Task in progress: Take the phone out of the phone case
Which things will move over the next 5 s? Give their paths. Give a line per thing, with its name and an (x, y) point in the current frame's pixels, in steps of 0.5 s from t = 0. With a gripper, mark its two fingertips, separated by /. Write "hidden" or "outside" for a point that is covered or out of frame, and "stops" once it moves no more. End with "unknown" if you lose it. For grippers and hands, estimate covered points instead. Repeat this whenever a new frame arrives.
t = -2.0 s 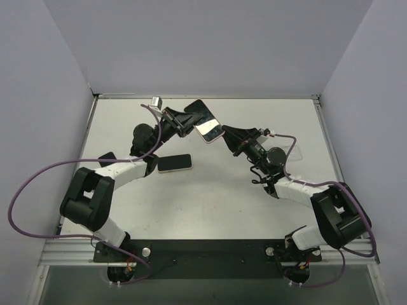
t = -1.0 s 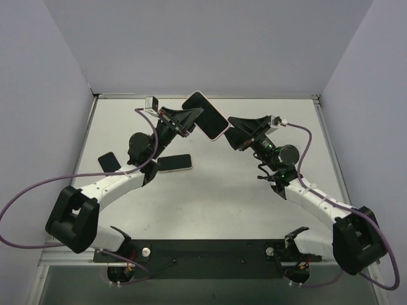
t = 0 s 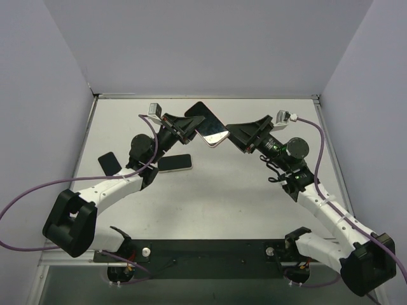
teal phone: (207, 125) (207, 125) (207, 126) (207, 127) (205, 119) (204, 109) (203, 104) (202, 110) (203, 113) (209, 107) (211, 111)
pink phone case: (207, 125) (207, 125) (207, 126) (207, 127) (205, 119) (204, 109) (203, 104) (202, 110) (203, 113) (209, 107) (211, 111)
robot's left gripper: (205, 118)/(204, 117) (205, 119)/(204, 118) (205, 120)/(204, 119) (205, 121)/(204, 120) (202, 113)/(201, 112) (200, 104)/(199, 103) (200, 96)/(199, 95) (196, 105)/(195, 104) (201, 110)/(200, 108) (206, 100)/(206, 99) (209, 102)/(207, 102)
robot's right gripper: (227, 125)/(226, 131) (222, 129)/(222, 130) (223, 128)/(222, 131) (222, 132)/(221, 133) (221, 121)/(219, 124) (222, 110)/(219, 113) (223, 101)/(220, 104) (220, 106)/(216, 109) (224, 110)/(220, 113) (233, 99)/(229, 102) (234, 88)/(232, 89)

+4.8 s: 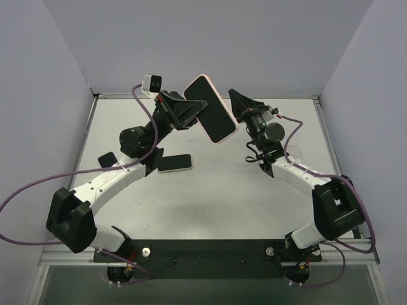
teal phone: (211, 109) (210, 117) (212, 123) (214, 126) (214, 126) (214, 126) (212, 126) (211, 126) (209, 125) (207, 123) (204, 120)
pink phone case: (211, 109) (210, 117) (212, 123) (214, 126) (214, 126) (214, 126) (212, 126) (211, 126) (209, 125) (207, 123) (204, 121)
robot's left gripper: (209, 101)/(207, 101) (208, 111)/(206, 110) (210, 117)/(209, 116) (212, 120)/(212, 119) (212, 121)/(212, 119) (212, 121)/(212, 119) (211, 119)/(210, 118) (210, 121)/(210, 119) (209, 119)/(209, 118) (207, 118)/(207, 117) (204, 115)/(204, 114)
robot's right gripper: (232, 89)/(231, 90) (245, 106)/(241, 112) (253, 130)/(263, 133) (240, 142)/(253, 144) (239, 142)/(253, 144) (239, 139)/(253, 140) (237, 137)/(251, 138) (233, 139)/(248, 141) (231, 137)/(247, 140) (228, 136)/(244, 140) (224, 134)/(238, 139)

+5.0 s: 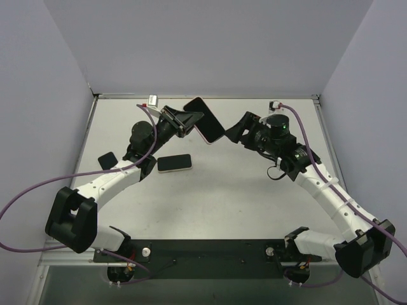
teal phone: (204, 120) (203, 115) (204, 116) (206, 116) (209, 120) (237, 127) (242, 150) (235, 165) (234, 170) (233, 169) (232, 166)
pink phone case: (204, 121) (203, 115) (204, 116) (206, 116) (209, 120) (238, 127) (244, 150) (237, 165) (235, 170) (235, 169) (233, 167)
robot's left gripper: (204, 115)/(204, 113) (203, 109)/(202, 107) (209, 111)/(208, 109) (210, 111)/(209, 109) (212, 116)/(211, 114) (223, 147)/(225, 140) (216, 157)/(229, 153) (205, 180)/(221, 183) (205, 179)/(220, 181) (206, 179)/(221, 181) (216, 178)/(230, 185)
robot's right gripper: (224, 134)/(237, 139) (218, 126)/(225, 132) (205, 135)/(208, 139) (209, 132)/(210, 135) (213, 131)/(214, 132) (242, 134)/(243, 135) (245, 159)/(248, 159) (239, 176)/(241, 176) (235, 178)/(239, 179) (234, 177)/(236, 178) (230, 178)/(232, 179)

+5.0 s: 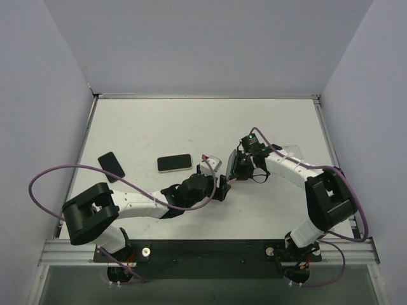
teal phone: (232, 166) (231, 171) (232, 171) (233, 170) (234, 169) (237, 167) (236, 167) (234, 166) (232, 160) (233, 159) (233, 156)
robot's left gripper: (217, 178)/(230, 186) (215, 174)/(228, 182) (216, 174)/(228, 182) (220, 173)/(232, 181) (220, 172)/(230, 179) (229, 173)/(232, 175) (229, 175)/(229, 175) (228, 178)/(228, 178) (224, 173)/(229, 175) (220, 170)/(230, 175) (225, 171)/(225, 171)

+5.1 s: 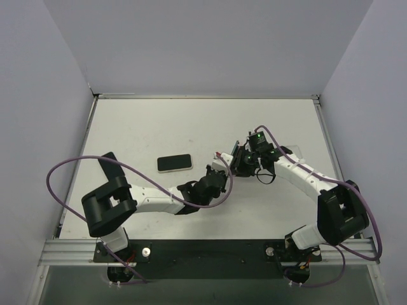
teal phone: (233, 156) (218, 163) (199, 170) (200, 170) (200, 170) (200, 170) (197, 201) (196, 205) stops
pink phone case: (235, 159) (233, 172) (231, 180) (243, 152) (251, 142) (253, 144) stops
black-screened phone in cream case: (175, 163) (175, 163) (175, 163) (175, 163) (175, 163) (175, 163) (181, 157) stops
robot's left gripper: (224, 171)/(224, 171) (209, 166)/(209, 166) (209, 162)/(209, 162) (193, 161)/(193, 161) (185, 157)/(190, 156) (192, 158)/(196, 158) (201, 184)/(205, 184) (175, 172)/(184, 170) (148, 171)/(164, 162) (149, 175)/(164, 166) (149, 177)/(163, 167)
robot's right gripper: (228, 174)/(231, 175) (231, 188)/(234, 188) (229, 192)/(232, 193) (240, 166)/(242, 167) (243, 140)/(260, 152) (247, 163)/(266, 174) (240, 161)/(260, 170) (206, 166)/(227, 162) (190, 157)/(209, 149) (179, 170)/(196, 160) (181, 171)/(195, 161)

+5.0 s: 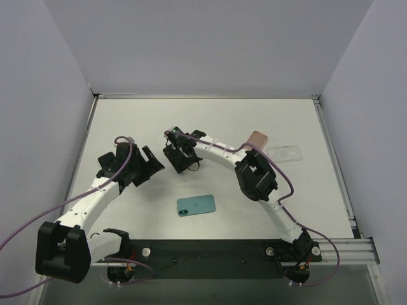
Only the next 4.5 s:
black-screened phone in cream case: (181, 156) (186, 161) (191, 167) (194, 170) (195, 166) (199, 147) (197, 143) (194, 141) (190, 135) (191, 133)
robot's left gripper: (149, 177)/(163, 167) (151, 177)/(164, 164) (172, 171)/(180, 159) (190, 165)/(190, 164) (192, 164)/(193, 163) (196, 137)/(196, 136) (196, 135)/(195, 133) (193, 133)/(192, 132) (188, 126)/(187, 125) (188, 122)/(187, 121)
robot's right gripper: (182, 171)/(194, 162) (186, 173)/(199, 167) (190, 181)/(204, 178) (192, 184)/(205, 181) (211, 166)/(225, 166) (215, 159)/(225, 164) (213, 151)/(215, 154) (209, 149)/(209, 151) (207, 142)/(206, 144) (203, 142)/(203, 145)

